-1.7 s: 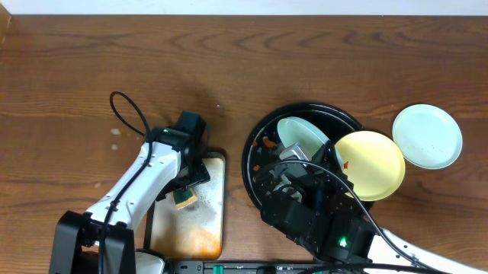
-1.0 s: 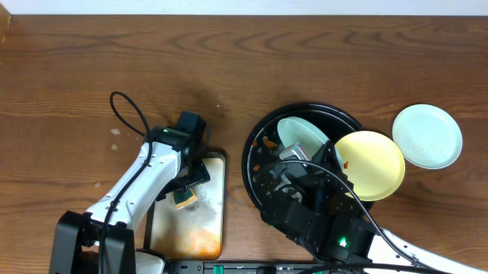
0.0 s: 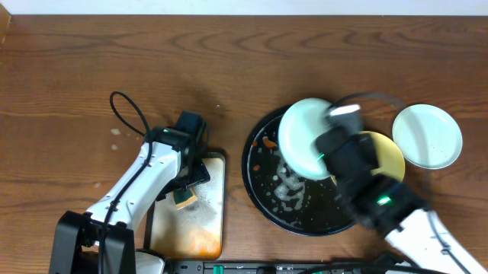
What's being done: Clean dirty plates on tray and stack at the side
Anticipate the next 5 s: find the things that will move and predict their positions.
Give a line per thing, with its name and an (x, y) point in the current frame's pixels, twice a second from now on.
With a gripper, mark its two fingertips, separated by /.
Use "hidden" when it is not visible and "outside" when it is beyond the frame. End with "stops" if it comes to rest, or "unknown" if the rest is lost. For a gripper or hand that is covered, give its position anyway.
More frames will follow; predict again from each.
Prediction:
pale green plate: (313, 139) (367, 137) (421, 135) (434, 135) (427, 136) stops
yellow plate: (367, 166) (367, 166) (367, 166) (367, 166) (367, 166) (367, 166) (353, 166) (331, 165) (327, 168) (324, 173) (325, 172)
robot's left gripper: (170, 194)/(200, 182) (170, 194)/(200, 182) (170, 194)/(200, 182) (170, 194)/(200, 182) (170, 194)/(200, 182) (170, 194)/(200, 182) (170, 194)/(200, 182) (170, 194)/(200, 182) (169, 191)/(203, 177) (167, 194)/(197, 177) (181, 191)/(187, 187)
robot's right gripper: (352, 129)/(352, 129) (456, 134)/(456, 134) (486, 160)/(486, 160) (465, 128)/(476, 144) (391, 162)/(410, 174) (403, 171)/(414, 178) (386, 171)/(386, 171) (362, 174)/(362, 174) stops

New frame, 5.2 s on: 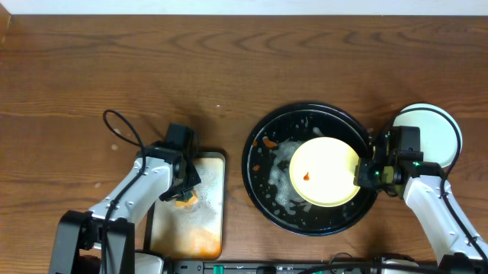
yellow plate: (326, 172) (326, 171) (326, 171) (326, 171) (326, 170) (325, 171) (325, 172) (318, 171) (307, 168) (300, 166) (300, 167)
green and yellow sponge: (182, 191) (190, 187) (191, 200) (213, 167) (277, 164) (305, 168) (305, 171) (297, 169) (287, 162) (269, 154) (234, 148)
robot's left gripper: (186, 190)/(188, 189) (194, 183)/(196, 183) (195, 196)/(197, 196) (209, 160)/(211, 159) (296, 148)/(298, 148) (330, 169)/(331, 169) (323, 179)/(325, 179) (297, 170)/(298, 170) (282, 154)/(284, 154) (277, 150)/(279, 150) (226, 141)/(228, 140)
robot's right gripper: (360, 174)/(360, 174) (361, 174)/(361, 174) (361, 174)/(361, 174) (361, 173)/(361, 173) (361, 173)/(361, 173) (361, 174)/(361, 174) (361, 175)/(361, 175) (359, 176)/(359, 176) (358, 175)/(358, 175) (338, 159)/(344, 158) (328, 166)/(335, 165)

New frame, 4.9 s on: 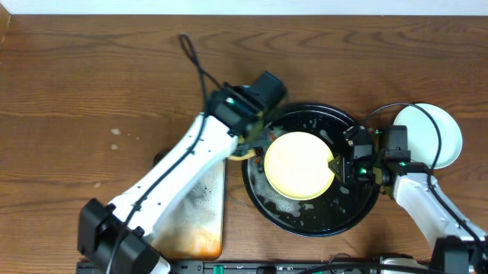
yellow plate: (300, 166) (302, 170) (313, 159) (319, 152) (321, 148) (326, 147) stops
green and yellow sponge: (244, 145) (195, 161) (185, 181) (183, 193) (186, 200) stops
robot's left gripper: (239, 136)/(241, 136) (193, 154)/(195, 154) (177, 177)/(179, 176) (185, 189)/(187, 188) (181, 189)/(192, 185) (172, 193)/(202, 181) stops
robot's right gripper: (330, 165)/(337, 164) (334, 164)/(334, 164) (352, 149)/(352, 149) (347, 143)/(347, 143) (340, 144)/(340, 144) (346, 143)/(346, 143) stops

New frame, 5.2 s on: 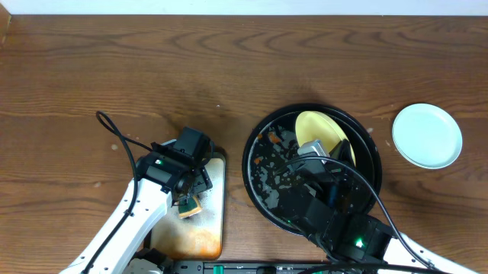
yellow plate: (325, 145) (323, 142) (357, 134) (417, 144) (430, 140) (428, 135) stops
robot's right gripper: (345, 141)/(345, 141) (348, 139)/(348, 139) (397, 134)/(397, 134) (457, 162)/(457, 162) (460, 147)/(470, 164) (380, 126)/(391, 132) (322, 147)/(354, 135) (324, 150)/(357, 135) (349, 156)/(394, 140) (351, 157)/(396, 148) (345, 158)/(388, 149)

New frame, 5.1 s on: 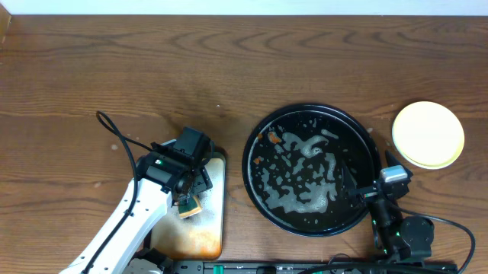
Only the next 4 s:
robot's left gripper: (172, 193)/(202, 180) (172, 193)/(202, 180) (155, 180)/(185, 164) (110, 153)/(141, 139) (114, 161)/(145, 150) (122, 163)/(152, 152) stops

